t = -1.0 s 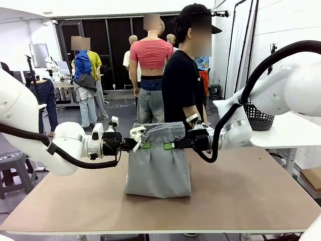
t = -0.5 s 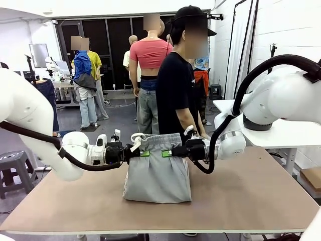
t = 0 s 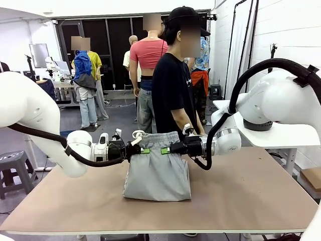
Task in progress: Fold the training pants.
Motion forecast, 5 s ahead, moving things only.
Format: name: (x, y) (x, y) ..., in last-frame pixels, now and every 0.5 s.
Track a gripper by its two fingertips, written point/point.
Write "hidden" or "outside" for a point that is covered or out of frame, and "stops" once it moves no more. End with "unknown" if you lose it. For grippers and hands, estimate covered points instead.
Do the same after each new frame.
gray training pants: (157, 168) (157, 168) (157, 169) (157, 173) stops
robot's left gripper: (150, 152)/(150, 153) (150, 152)/(150, 153) (151, 154)/(151, 155) (152, 159)/(152, 160) (152, 158)/(152, 160) (153, 157)/(153, 158) (152, 159)/(152, 161) (146, 159)/(145, 163) (140, 149)/(137, 160) (127, 135)/(123, 149) (124, 130)/(119, 144)
robot's right gripper: (161, 153)/(161, 152) (161, 153)/(161, 152) (162, 153)/(162, 152) (162, 159)/(162, 157) (162, 158)/(162, 157) (163, 157)/(162, 156) (162, 159)/(162, 158) (172, 161)/(170, 155) (179, 160)/(174, 149) (189, 146)/(183, 136) (189, 140)/(184, 132)

